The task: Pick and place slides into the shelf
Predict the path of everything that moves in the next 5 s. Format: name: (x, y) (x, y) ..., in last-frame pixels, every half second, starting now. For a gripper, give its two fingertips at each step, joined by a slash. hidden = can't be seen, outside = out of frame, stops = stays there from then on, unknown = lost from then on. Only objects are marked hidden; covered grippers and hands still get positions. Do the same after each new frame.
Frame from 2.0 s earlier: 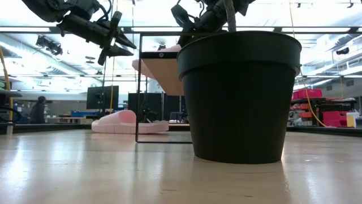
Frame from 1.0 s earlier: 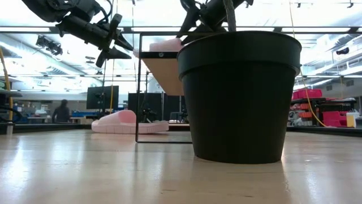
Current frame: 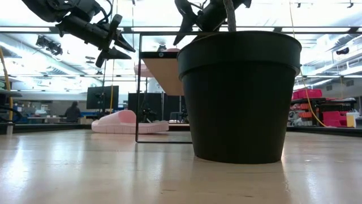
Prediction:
pink slide sandal: (171, 65) (171, 65) (171, 65) (170, 65) (165, 61) (160, 53) (162, 56) (162, 58) (162, 62) stops
robot's right gripper: (175, 45)/(182, 53) (175, 46)/(182, 53) (172, 48)/(177, 55) (172, 55)/(172, 56) (169, 50)/(169, 50) (166, 40)/(166, 41) (169, 46)/(169, 47) (170, 51)/(173, 54) (168, 47)/(173, 53) (174, 50)/(179, 55) (188, 45)/(193, 49)

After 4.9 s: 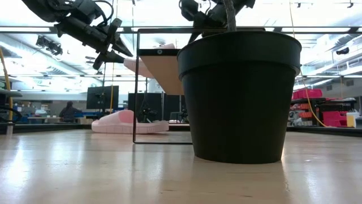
pink slide sandal: (128, 124) (128, 124) (128, 124) (130, 124) (137, 124) (138, 124) (138, 124) (139, 124) (141, 124) (141, 123) (131, 117)
robot's left gripper: (130, 63)/(133, 57) (116, 79)/(121, 73) (103, 91)/(109, 87) (105, 116)/(115, 111) (116, 125)/(126, 118) (118, 121)/(126, 113) (120, 118)/(128, 108) (119, 121)/(128, 113) (117, 125)/(126, 118) (125, 121)/(126, 121) (120, 110)/(120, 110)
robot's right gripper: (187, 47)/(192, 51) (201, 30)/(204, 34) (218, 16)/(220, 19) (221, 10)/(224, 14) (220, 8)/(224, 13) (221, 9)/(225, 14) (221, 10)/(225, 15) (221, 10)/(225, 15) (221, 10)/(225, 15) (222, 12)/(226, 16) (224, 14)/(227, 18)

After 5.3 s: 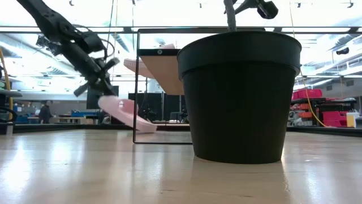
pink slide sandal: (126, 114) (119, 86) (119, 51) (116, 25) (116, 7) (112, 74) (108, 123) stops
robot's left gripper: (115, 96)/(115, 96) (114, 64)/(114, 64) (110, 33)/(110, 33) (97, 5)/(97, 5) outside outside (115, 15)/(115, 15) (106, 45)/(114, 41) (107, 73)/(118, 69) (101, 100)/(113, 97) (93, 115)/(104, 114)
robot's right gripper: (224, 14)/(228, 18) (224, 14)/(228, 18) (224, 15)/(228, 19) (225, 17)/(229, 20) (226, 19)/(229, 23) (224, 17)/(228, 21) (223, 10)/(227, 14) (223, 9)/(226, 14) (224, 9)/(227, 14) (224, 4)/(227, 9) outside/(227, 4)

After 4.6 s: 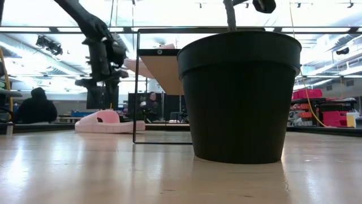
pink slide sandal: (108, 123) (109, 123) (110, 123) (110, 123) (112, 117) (120, 84) (128, 52) (133, 26) (132, 11) (145, 10) (156, 12)
robot's left gripper: (100, 104)/(111, 102) (95, 116)/(106, 113) (96, 116)/(107, 111) (100, 117)/(110, 110) (107, 120)/(116, 110) (113, 113)/(113, 112) (125, 62)/(125, 62) outside outside outside outside
robot's right gripper: (224, 3)/(227, 8) outside/(227, 4) outside/(227, 4) outside/(227, 4) outside/(227, 4) (224, 0)/(227, 5) (224, 1)/(227, 6) outside/(227, 5) outside outside outside

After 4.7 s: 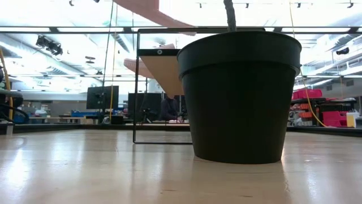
pink slide sandal: (151, 11) (159, 12) (167, 13) (167, 15) (156, 20) (153, 20) (157, 19) (159, 21) (174, 19) (171, 22) (170, 23)
robot's left gripper: outside outside outside outside outside outside (140, 2)/(141, 1) (143, 3)/(143, 2) (163, 2)/(164, 1) (159, 7)/(160, 7) (153, 13)/(157, 10)

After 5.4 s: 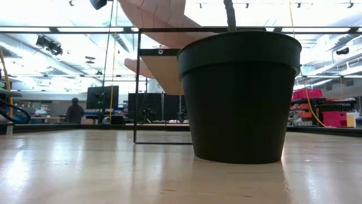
pink slide sandal: (161, 63) (167, 62) (170, 62) (170, 62) (170, 62) (172, 61) (175, 60) (178, 60) stops
pink slide sandal: (169, 23) (177, 24) (180, 23) (180, 26) (181, 28) (189, 23) (192, 22) (196, 26) (195, 33) (194, 36) (192, 39)
wooden shelf with black metal frame: (197, 85) (210, 84) (215, 84) (215, 84) (215, 84) (221, 83) (227, 83) (234, 82) stops
robot's left gripper: (157, 14)/(158, 13) (164, 18)/(166, 16) (162, 18)/(165, 16) (165, 17)/(167, 15) (168, 19)/(170, 16) (172, 13)/(174, 10) (179, 6)/(181, 3) (173, 21)/(182, 13) (171, 28)/(185, 16) (170, 29)/(187, 14) (163, 35)/(189, 13)

